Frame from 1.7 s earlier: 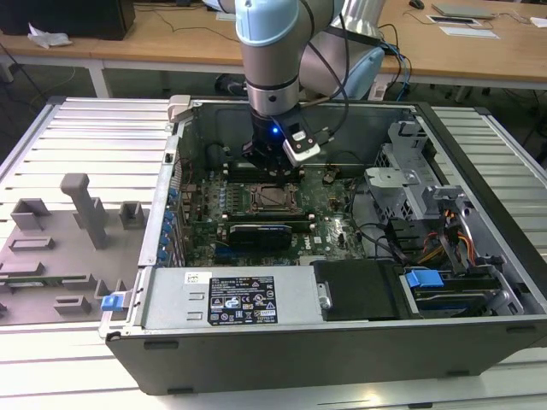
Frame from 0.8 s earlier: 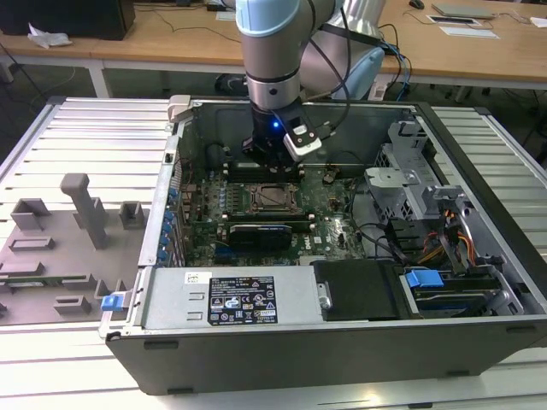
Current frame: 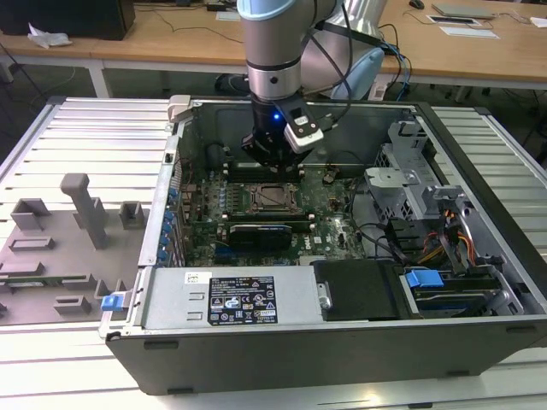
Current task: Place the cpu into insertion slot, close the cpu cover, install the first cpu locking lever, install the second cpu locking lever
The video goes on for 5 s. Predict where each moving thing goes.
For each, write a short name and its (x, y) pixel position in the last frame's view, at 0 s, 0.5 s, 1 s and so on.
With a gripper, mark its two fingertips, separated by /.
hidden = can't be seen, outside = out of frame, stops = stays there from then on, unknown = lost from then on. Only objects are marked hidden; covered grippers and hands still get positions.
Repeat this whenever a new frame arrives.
gripper: (283, 182)/(283, 182) (283, 183)/(283, 183) (278, 183)/(277, 183) (278, 185)/(277, 185) (277, 192)/(277, 192) (276, 194)/(276, 194) (276, 191)/(275, 191) (276, 189)/(276, 189) stops

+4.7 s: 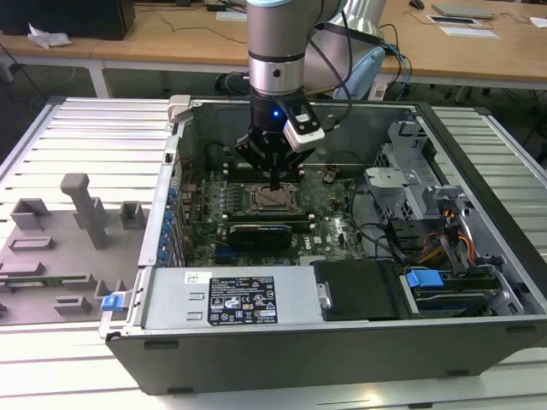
gripper: (276, 188)/(276, 188) (277, 185)/(276, 185) (277, 191)/(277, 191) (278, 198)/(278, 198) (275, 200)/(275, 200) (271, 201)/(270, 201) (267, 205)/(266, 205) (262, 206)/(262, 206) (261, 208)/(261, 208) (260, 210)/(260, 210) (258, 212)/(258, 212)

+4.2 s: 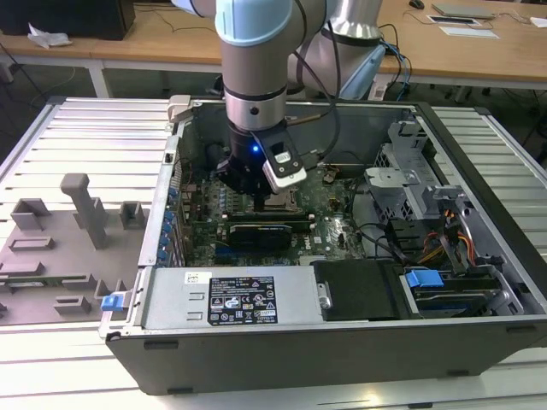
gripper: (261, 209)/(260, 209) (259, 211)/(259, 211) (258, 211)/(257, 211) (256, 209)/(255, 209) (254, 212)/(254, 212) (253, 212)/(253, 212) (251, 212)/(251, 212) (251, 213)/(250, 213) (251, 213)/(250, 213) (251, 209)/(250, 209) (252, 203)/(252, 203)

